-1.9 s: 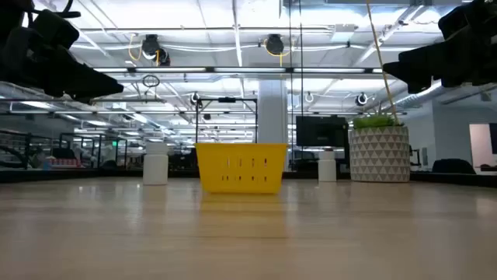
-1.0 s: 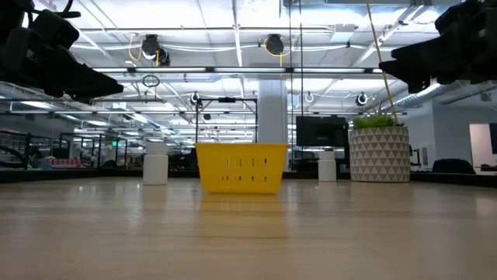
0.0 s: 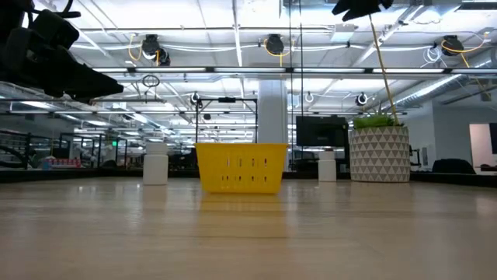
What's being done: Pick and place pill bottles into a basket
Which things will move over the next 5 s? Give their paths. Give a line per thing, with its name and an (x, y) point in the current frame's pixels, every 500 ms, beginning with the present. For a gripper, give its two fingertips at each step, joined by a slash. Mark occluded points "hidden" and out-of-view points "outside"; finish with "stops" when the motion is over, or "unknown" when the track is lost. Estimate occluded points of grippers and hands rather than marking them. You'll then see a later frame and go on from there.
robot's right gripper: (332, 14)/(342, 21) (318, 75)/(328, 77) (314, 102)/(324, 102) (318, 119)/(328, 117) (319, 122)/(328, 121) (324, 134)/(334, 133) (317, 133)/(329, 134) (322, 147)/(334, 148) (318, 150)/(330, 151) (323, 157)/(335, 156) (328, 158)/(338, 158)

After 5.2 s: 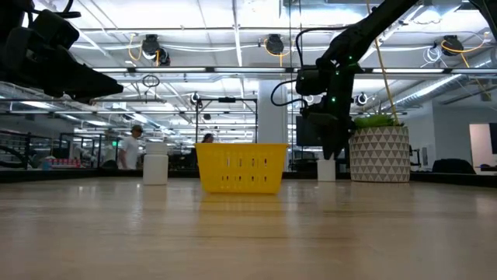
white pill bottle: (326, 165) (322, 165) (322, 165) (322, 165) (322, 165) (323, 165) (321, 165) (296, 131) (272, 95) (265, 92) (262, 108)
robot's right gripper: (331, 159)/(338, 158) (331, 158)/(335, 158) (328, 159)/(338, 158) (321, 156)/(332, 156) (316, 154)/(327, 154) (321, 157)/(329, 156) (319, 157)/(324, 156) (294, 124)/(299, 126) (271, 76)/(274, 83) (272, 61)/(274, 69) (265, 97)/(267, 102)

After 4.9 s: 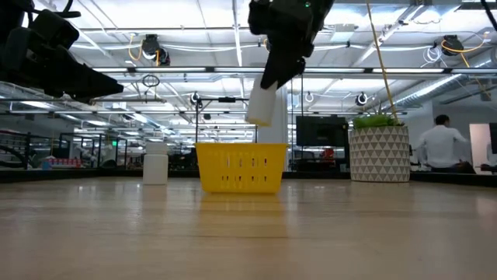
white pill bottle: (262, 101) (262, 135) (259, 155) (258, 159) (257, 163) (257, 165) stops
robot's right gripper: (265, 87)/(267, 93) (264, 119)/(265, 123) (261, 137)/(262, 140) (258, 139)/(260, 141) (262, 150)/(264, 152) (259, 151)/(261, 153) (257, 146)/(263, 148) (284, 55)/(288, 74) (403, 61)/(405, 85) outside outside

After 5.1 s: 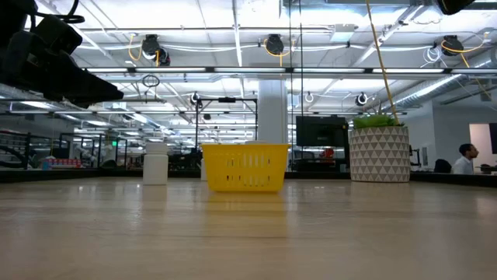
white pill bottle: hidden hidden hidden hidden hidden hidden hidden hidden hidden (393, 99) (296, 37)
robot's right gripper: outside outside outside outside outside outside outside outside outside (427, 91)/(429, 104) outside/(283, 15)

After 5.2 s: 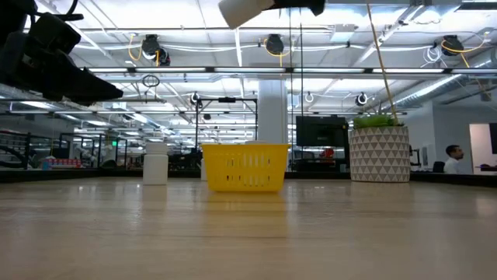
white pill bottle: (255, 166) (255, 166) (255, 166) (255, 166) (255, 166) (257, 165) (259, 165) (259, 165) (262, 164) stops
white pill bottle: (247, 6) (239, 14) (254, 21) (272, 86) (264, 99) (271, 118) (278, 138) (270, 140) (278, 148) (288, 161) (286, 162)
yellow plastic basket: (245, 167) (245, 167) (245, 167) (245, 167) (245, 167) (248, 167) (252, 167) (252, 167) (260, 166) (269, 165) (266, 167)
robot's right gripper: outside/(261, 6) (244, 2)/(246, 13) (260, 12)/(263, 18) (278, 74)/(279, 78) (275, 84)/(274, 90) (288, 119)/(286, 125) (286, 119)/(285, 126) (273, 118)/(272, 125) (283, 122)/(281, 129) (296, 143)/(294, 150) (292, 144)/(290, 153)

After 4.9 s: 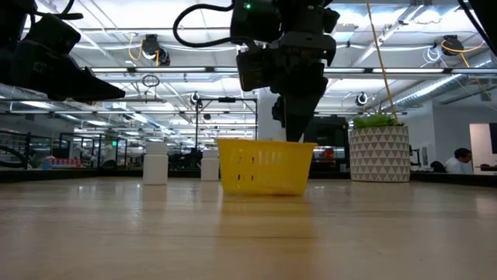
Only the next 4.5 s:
robot's left gripper: (126, 93)/(120, 91) (126, 94)/(120, 91) (129, 83)/(125, 80) (127, 47)/(130, 44) (143, 39)/(149, 39) (168, 72)/(173, 71) (170, 98)/(179, 98) (189, 111)/(193, 114) (196, 119)/(199, 118) (195, 138)/(200, 135)
robot's right gripper: (293, 143)/(291, 152) (283, 133)/(283, 144) (261, 64)/(263, 76) outside outside outside outside stops

